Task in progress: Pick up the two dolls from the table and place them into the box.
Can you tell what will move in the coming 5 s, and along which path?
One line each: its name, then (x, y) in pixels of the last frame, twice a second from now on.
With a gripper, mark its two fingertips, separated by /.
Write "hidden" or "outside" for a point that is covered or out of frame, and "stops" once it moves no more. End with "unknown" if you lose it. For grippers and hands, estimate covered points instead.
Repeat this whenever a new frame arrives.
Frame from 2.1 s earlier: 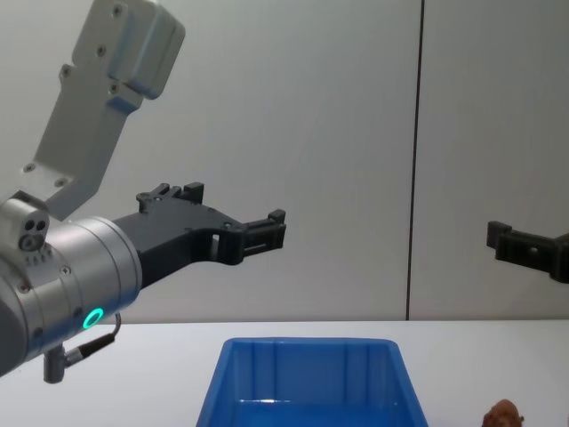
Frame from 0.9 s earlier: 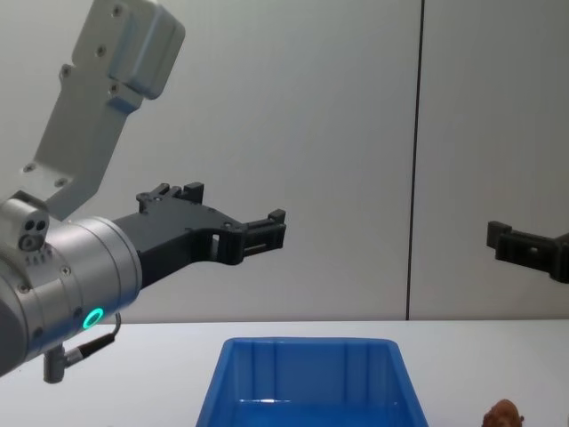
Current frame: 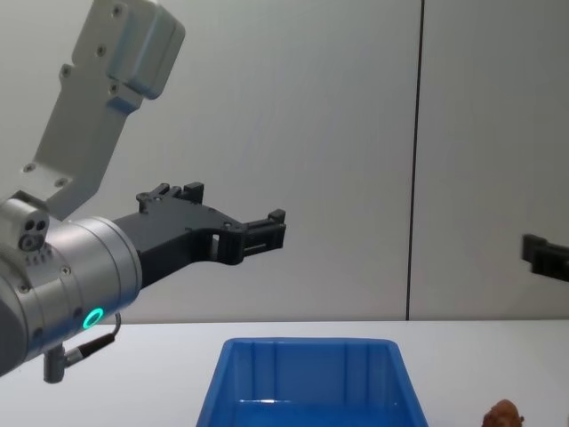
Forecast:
pink toy pig: hidden hidden hidden hidden hidden hidden (567, 405) (567, 404) (567, 389) (549, 326) (499, 270)
robot's right gripper: (527, 252)/outside outside outside (561, 396)/outside (546, 416)/outside outside outside outside (553, 412)/outside (521, 336)/(550, 335) (462, 277)/(489, 275)

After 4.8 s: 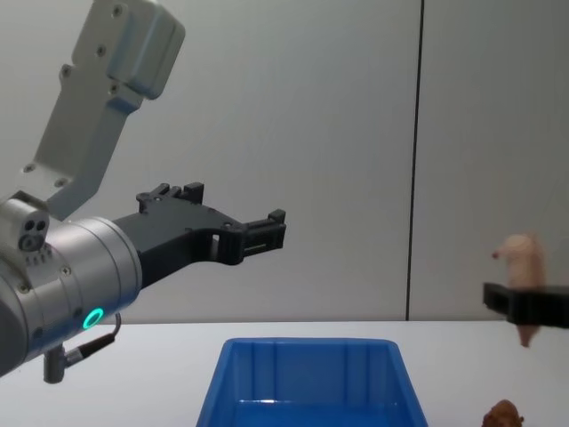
pink toy pig: (525, 286) (459, 246) (379, 252) (334, 289) (276, 411) stops
robot's right gripper: (490, 297)/(518, 296) (420, 260)/(446, 259) (339, 266)/(363, 268) (311, 281)/(336, 285) (334, 272)/(389, 274) (345, 250)/(409, 253) (408, 204)/(472, 213) (454, 205)/(521, 218) (490, 255)/(564, 267) (526, 334)/outside (525, 354)/outside

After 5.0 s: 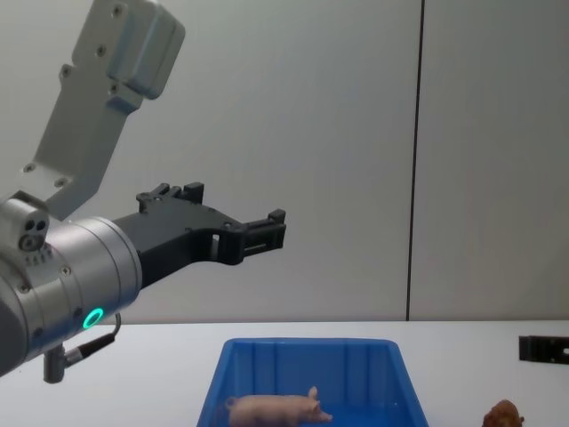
brown toy lion: (503, 419) (503, 419) (503, 419) (503, 419) (503, 419) (499, 421) (483, 424) (461, 425) stops
robot's right gripper: (525, 354)/outside (512, 333)/outside (498, 345)/outside (500, 363)/outside (491, 384)/outside (485, 402)/(567, 412) (473, 418)/outside (462, 424)/outside outside outside outside

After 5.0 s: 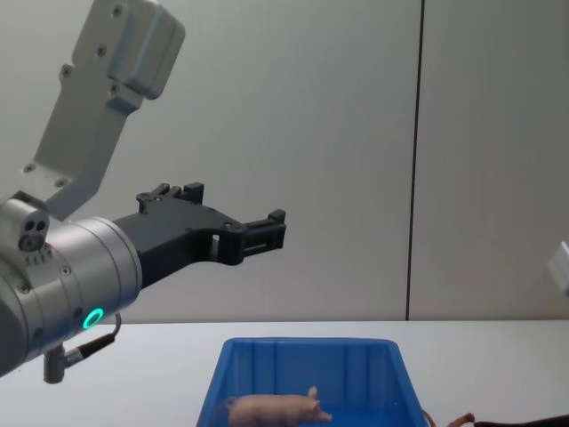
brown toy lion: (459, 425) (469, 414) (494, 350) (490, 265) (446, 247) (403, 308) (364, 419) (366, 425) stops
robot's right gripper: outside outside (487, 352)/(523, 358) (484, 259)/(518, 267) (436, 241)/(468, 249) (390, 306)/(423, 312) (362, 358)/(404, 361) (340, 371)/(410, 373) (339, 327)/(407, 335) (387, 265)/(453, 282) (400, 262)/(466, 279)

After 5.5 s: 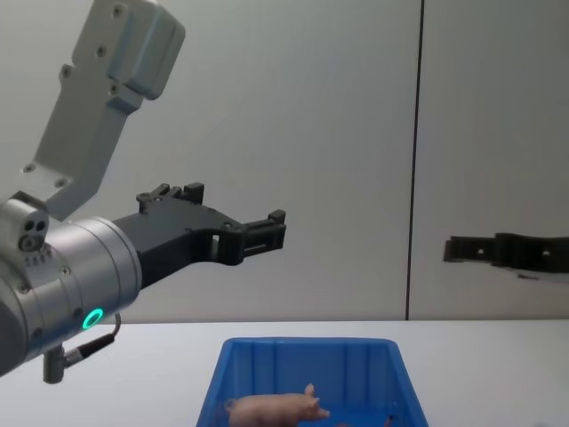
robot's left gripper: (198, 191)/(274, 218) (163, 195)/(239, 222) (107, 237)/(184, 264) (79, 311)/(153, 338) (48, 377)/(120, 407) (53, 401)/outside (68, 408)/outside (91, 404)/(156, 425) (97, 413)/outside (87, 421)/outside (91, 425)/outside
robot's right gripper: (449, 256)/(518, 270) (477, 251)/(549, 263) (485, 249)/(558, 261) stops

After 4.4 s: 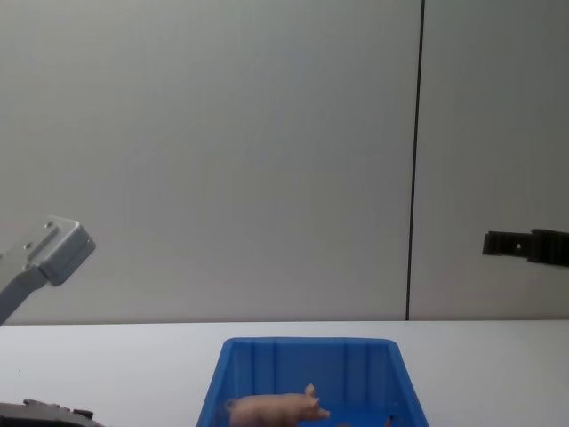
blue ball: hidden hidden hidden (96, 425) (101, 336) (144, 254) (211, 230) (256, 261) (280, 295) hidden hidden
robot's left gripper: (90, 420)/outside (90, 423)/outside outside (99, 408)/(117, 415) (102, 325)/(116, 329) (151, 223)/(163, 225) (221, 197)/(233, 197) (271, 249)/(283, 250) (292, 275)/(305, 277) (289, 282)/(328, 289) (268, 265)/(326, 274)

